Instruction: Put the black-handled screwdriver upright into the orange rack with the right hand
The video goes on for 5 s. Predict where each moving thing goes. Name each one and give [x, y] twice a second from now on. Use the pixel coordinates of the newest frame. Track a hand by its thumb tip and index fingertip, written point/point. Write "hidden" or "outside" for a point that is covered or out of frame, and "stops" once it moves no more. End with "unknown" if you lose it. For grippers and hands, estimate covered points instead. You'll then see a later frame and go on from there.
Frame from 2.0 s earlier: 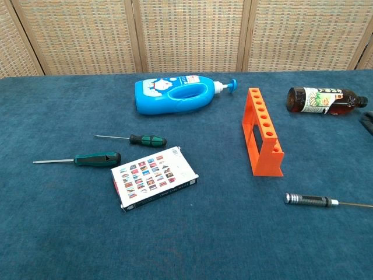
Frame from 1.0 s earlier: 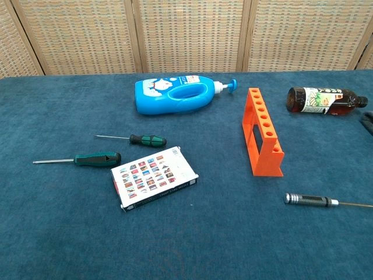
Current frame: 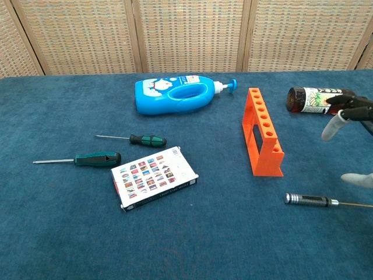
black-handled screwdriver: [323, 201] [323, 201] [323, 201] [323, 201] [323, 201] [323, 201] [323, 201] [322, 198] [325, 159] [324, 95] [313, 48]
right robot hand: [343, 177]/[325, 138] [310, 208]/[297, 174] [298, 209]/[288, 178] [297, 206]/[293, 184] [295, 202]/[292, 185] [297, 204]/[294, 189] [299, 206]/[296, 192] [298, 203]/[298, 190] [307, 156]/[308, 142] [319, 80]/[324, 65] [314, 24]/[324, 15]

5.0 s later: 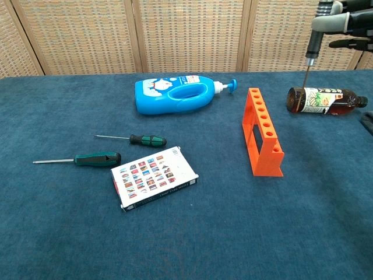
black-handled screwdriver: [313, 48] [283, 53] [265, 53] [258, 55] [267, 51] [273, 55] [275, 64] [276, 76] [277, 87] [275, 97] [271, 101]
right robot hand: [314, 24]/[324, 15] [281, 34]/[291, 24] [263, 33]/[273, 24] [255, 34]/[265, 26] [265, 30]/[274, 22] [272, 35]/[281, 27] [276, 44]/[285, 36] [279, 57]/[288, 49] [281, 70]/[289, 62] [280, 81]/[283, 74] [276, 86]/[279, 78]

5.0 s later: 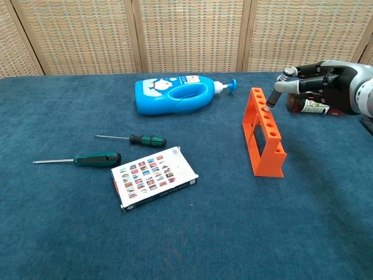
black-handled screwdriver: [271, 101] [263, 101] [261, 103] [263, 104] stops
right robot hand: [276, 86]/[279, 78] [265, 86]/[268, 76] [261, 86]/[263, 76] [265, 88]/[268, 79] [265, 91]/[267, 83] [263, 93]/[262, 84] [262, 93]/[261, 77] [271, 88]/[270, 71] [284, 81]/[282, 64] [283, 86]/[283, 68] [280, 88]/[280, 71]

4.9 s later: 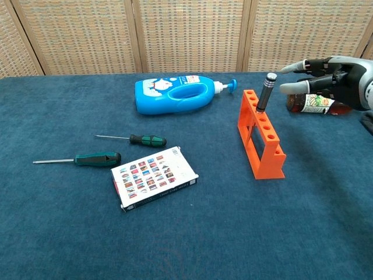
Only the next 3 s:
right robot hand: [282, 89]/[282, 71] [274, 88]/[275, 72] [271, 91]/[270, 73] [267, 90]/[268, 73] [269, 86]/[269, 70] [309, 72]/[309, 50] outside

